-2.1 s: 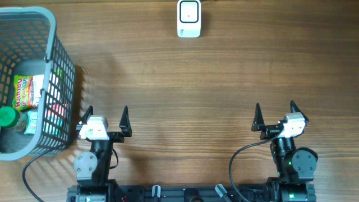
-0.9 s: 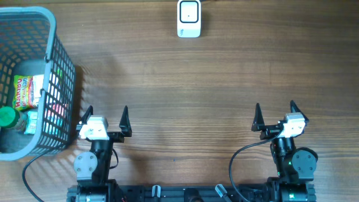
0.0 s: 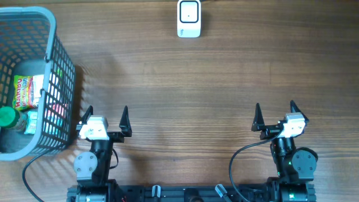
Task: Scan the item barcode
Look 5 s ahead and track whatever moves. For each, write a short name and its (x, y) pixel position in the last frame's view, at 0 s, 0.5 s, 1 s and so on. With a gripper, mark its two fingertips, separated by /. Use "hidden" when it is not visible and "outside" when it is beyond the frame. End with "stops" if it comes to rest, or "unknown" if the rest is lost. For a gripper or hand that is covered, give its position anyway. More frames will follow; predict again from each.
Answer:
robot's left gripper: (94, 106)/(124, 107) (94, 106)/(124, 107) (94, 106)/(124, 107) (94, 106)/(124, 107) (94, 106)/(124, 107) (94, 106)/(124, 107) (103, 105)/(132, 109) (102, 99)/(131, 104) (130, 81)/(150, 92) (111, 48)/(133, 47) outside/(10, 56)

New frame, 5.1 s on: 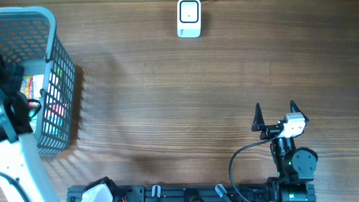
green-lidded jar: hidden (13, 120) (13, 120) hidden hidden hidden hidden (159, 81) (166, 80) (171, 79) (171, 80)
robot's left gripper: outside outside/(5, 90) outside/(8, 104) (6, 129)/(17, 103) (7, 130)/(14, 113) outside (69, 61)/(79, 48) (159, 79)/(174, 72) (156, 81)/(174, 77) (153, 65)/(185, 64) outside/(9, 62)

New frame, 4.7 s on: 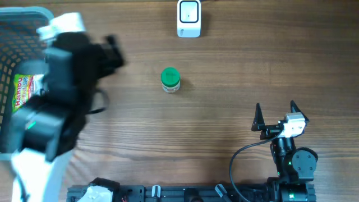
pink tissue pack: hidden (56, 110) (56, 110) (54, 108) (55, 105) (32, 86) (59, 63) (153, 88) (206, 110) stops
robot's left gripper: (70, 52)/(107, 36) (3, 100)/(11, 68) (46, 119)/(51, 93) (47, 120)/(52, 94) (52, 111)/(54, 100) (25, 82)/(25, 82) (47, 69)/(47, 69) (200, 82)/(200, 82) (198, 109)/(218, 99) (124, 70)/(153, 57) outside

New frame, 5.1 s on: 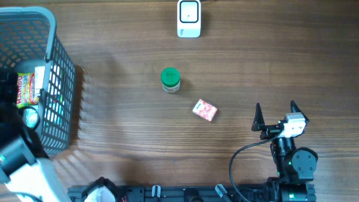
green Haribo candy bag: (35, 90) (35, 90) (35, 88) (35, 88) (35, 88) (36, 87) (37, 84) (37, 86) (35, 98) (35, 103) (37, 103)
white box: (48, 81) (48, 81) (48, 74) (49, 73) (50, 74) (49, 71) (48, 65) (44, 65) (35, 82) (38, 88) (46, 84)
grey plastic basket: (29, 84) (29, 84) (29, 84) (29, 84) (29, 84) (29, 82) (30, 78) stops
robot's left gripper: outside (35, 103)/(37, 77) (45, 96)/(47, 82) (35, 70)/(36, 68) (29, 89)/(34, 67) (50, 91)/(54, 75) (54, 70)/(55, 64) (45, 59)/(46, 59) (37, 82)/(37, 81) (37, 99)/(37, 73) (54, 90)/(51, 64)

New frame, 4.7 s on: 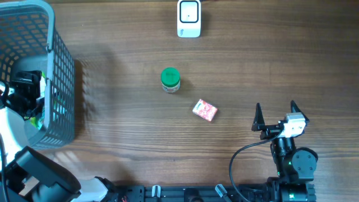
green Haribo candy bag: (36, 103) (38, 103) (40, 100) (43, 94) (39, 91) (22, 66) (90, 88) (150, 115) (160, 117) stops
white box: (43, 88) (48, 81) (53, 77) (55, 77) stops
robot's left gripper: (40, 98)/(39, 71) (42, 85)/(39, 58) (46, 97)/(47, 69) (40, 114)/(32, 85) (40, 101)/(34, 91) outside (110, 95)/(110, 95) (163, 122)/(167, 120) (108, 60)/(137, 42) (5, 94)/outside (45, 112)/(28, 88)

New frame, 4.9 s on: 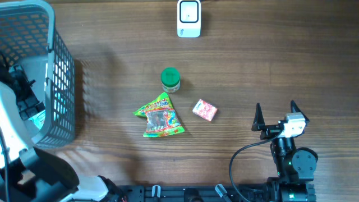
teal wipes packet: (47, 112) (45, 112) (44, 113) (81, 102) (175, 72) (229, 108) (225, 108) stops
robot's left gripper: (38, 107)/(22, 79) (53, 122)/(39, 103) (55, 118)/(52, 114) outside (149, 59)/(153, 53) (224, 103)/(230, 100) (207, 74)/(236, 66) (28, 52)/(43, 12) (11, 91)/(10, 56) (55, 97)/(55, 97) (55, 88)/(55, 88)

